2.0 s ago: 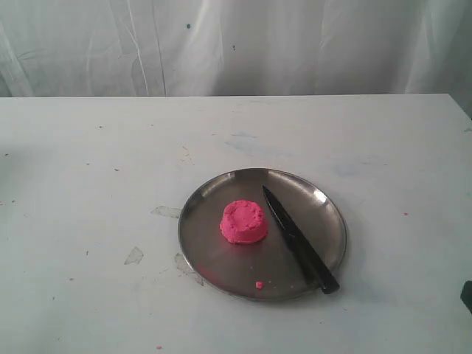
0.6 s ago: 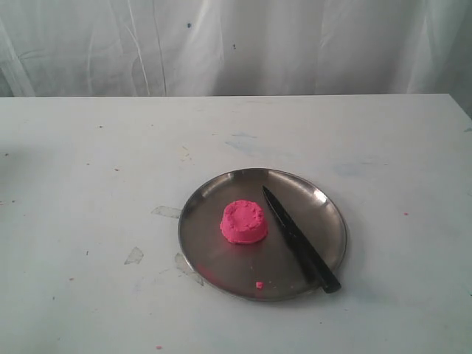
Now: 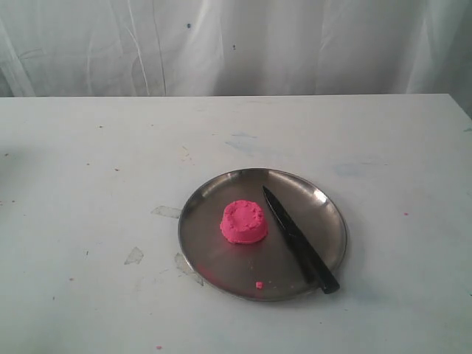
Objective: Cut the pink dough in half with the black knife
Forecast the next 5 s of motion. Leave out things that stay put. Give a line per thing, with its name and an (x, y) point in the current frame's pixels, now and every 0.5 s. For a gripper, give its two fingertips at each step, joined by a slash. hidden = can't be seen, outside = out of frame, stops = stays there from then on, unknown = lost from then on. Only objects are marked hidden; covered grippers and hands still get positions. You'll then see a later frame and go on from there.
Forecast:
black knife: (301, 241) (301, 241) (301, 241) (301, 241) (301, 241) (300, 241) (299, 241) (298, 240) (301, 239) (303, 229) (302, 218)
robot's right gripper: (463, 37)/(463, 37) (351, 121)/(351, 121) (328, 199)/(331, 199) (312, 225)/(330, 226) (299, 246)/(318, 247) (292, 252)/(311, 255) (286, 259)/(304, 262) (294, 260)/(303, 262) (297, 256)/(304, 257) (300, 246)/(307, 246) (301, 235)/(308, 235)

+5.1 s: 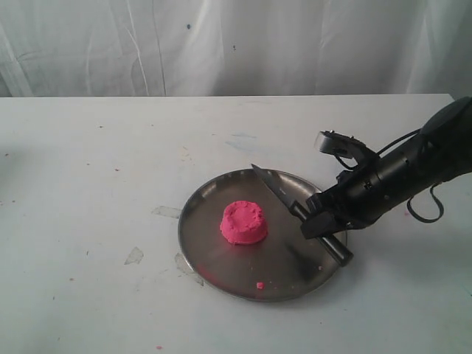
black knife: (302, 215) (320, 211) (337, 207) (344, 201) (325, 196) (293, 198) (308, 194) (331, 203) (309, 217) (292, 227) (285, 234)
robot's right gripper: (301, 234)/(308, 234) (306, 221)/(314, 221) (319, 218)/(327, 217) (339, 230)/(349, 227) (324, 215)/(334, 211) (290, 228)/(298, 224) (318, 215)/(327, 211) (331, 229)/(341, 223) (317, 244)/(328, 237) (298, 250)/(307, 243) (291, 255)/(300, 248)

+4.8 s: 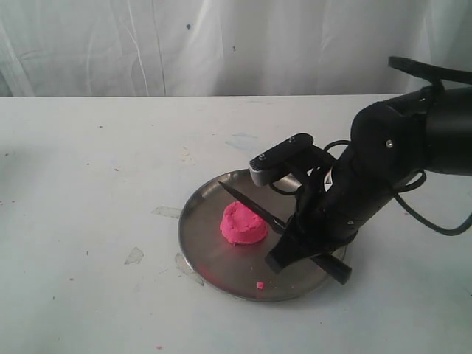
black knife: (288, 233) (282, 235) (280, 248) (277, 243) (275, 241) (275, 240) (274, 240) (275, 238) (275, 237) (275, 235) (274, 229)
robot's left gripper: outside outside outside outside outside outside outside outside (144, 135)/(145, 134) (211, 165)/(212, 165) (223, 179)/(225, 178)
robot's right gripper: (293, 256)/(302, 248) (287, 256)/(296, 248) (286, 270)/(294, 263) (282, 253)/(291, 246) (283, 264)/(291, 257) (282, 263)/(290, 256) (282, 263)/(290, 255) (278, 253)/(287, 246) stops

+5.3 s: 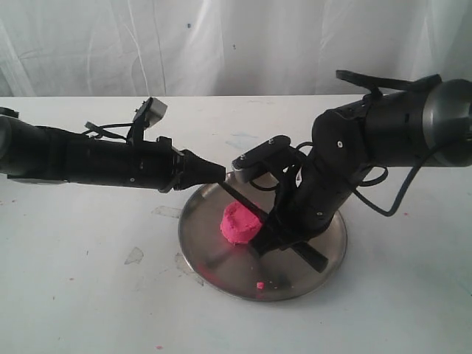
black knife: (273, 225) (277, 234) (277, 234) (277, 234) (277, 233) (277, 233) (277, 232) (277, 231) (277, 233) stops
robot's left gripper: (225, 177)/(226, 177) (226, 181)/(227, 180) (227, 180)/(228, 179) (230, 187)/(231, 186) (230, 195)/(232, 195) (238, 186)/(239, 186) (238, 177)/(240, 176) (245, 189)/(246, 189) (241, 168)/(242, 168) (250, 195)/(252, 195) (252, 197)/(254, 197)
robot's right gripper: (278, 246)/(287, 239) (284, 255)/(292, 248) (284, 255)/(292, 248) (283, 255)/(292, 248) (283, 254)/(292, 247) (283, 253)/(292, 246) (284, 251)/(292, 245) (284, 251)/(292, 245) (284, 258)/(293, 251) stops

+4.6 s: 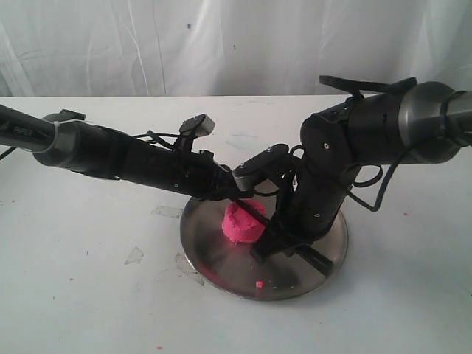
black knife: (278, 232) (278, 237) (279, 240) (281, 241) (283, 241) (282, 239) (277, 237) (274, 234) (271, 232) stops
pink dough: (246, 221) (246, 221) (246, 222) (246, 222) (246, 222) (241, 221) (234, 215) stops
robot's left gripper: (252, 197)/(254, 197) (252, 197)/(254, 197) (252, 200)/(254, 199) (252, 200)/(254, 200) (252, 201)/(254, 200) (248, 197)/(249, 197) (230, 186)/(231, 186) (230, 171)/(231, 171) (219, 187)/(220, 187) (218, 183)/(219, 183) (221, 187)/(223, 187)
robot's right gripper: (284, 252)/(292, 245) (285, 258)/(293, 251) (285, 257)/(293, 250) (285, 262)/(293, 256) (292, 264)/(300, 257) (291, 262)/(300, 255) (286, 257)/(294, 250) (285, 254)/(292, 247) (278, 251)/(286, 244) stops

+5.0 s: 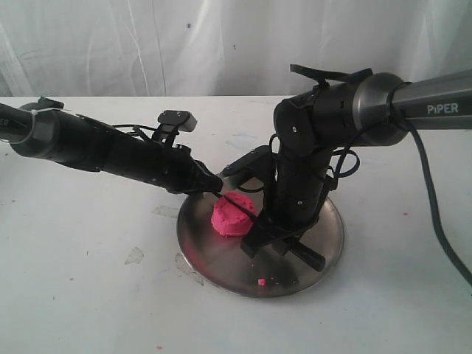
black knife: (269, 231) (272, 233) (277, 238) (282, 241) (281, 239) (276, 236) (271, 233) stops
robot's left gripper: (221, 187)/(223, 187) (225, 188)/(227, 188) (226, 190)/(228, 191) (227, 184)/(228, 184) (204, 170)/(205, 170) (207, 174)/(209, 173) (207, 174)/(209, 173) (212, 184)/(213, 183) (225, 195)/(226, 195) (226, 199)/(227, 198) (226, 202)/(227, 202)
robot's right gripper: (279, 252)/(287, 245) (282, 256)/(290, 249) (290, 264)/(298, 257) (296, 266)/(303, 258) (293, 262)/(301, 255) (288, 262)/(296, 254) (283, 259)/(290, 252) (282, 259)/(289, 252) (281, 259)/(288, 252) (282, 259)/(289, 252) (280, 255)/(288, 248)

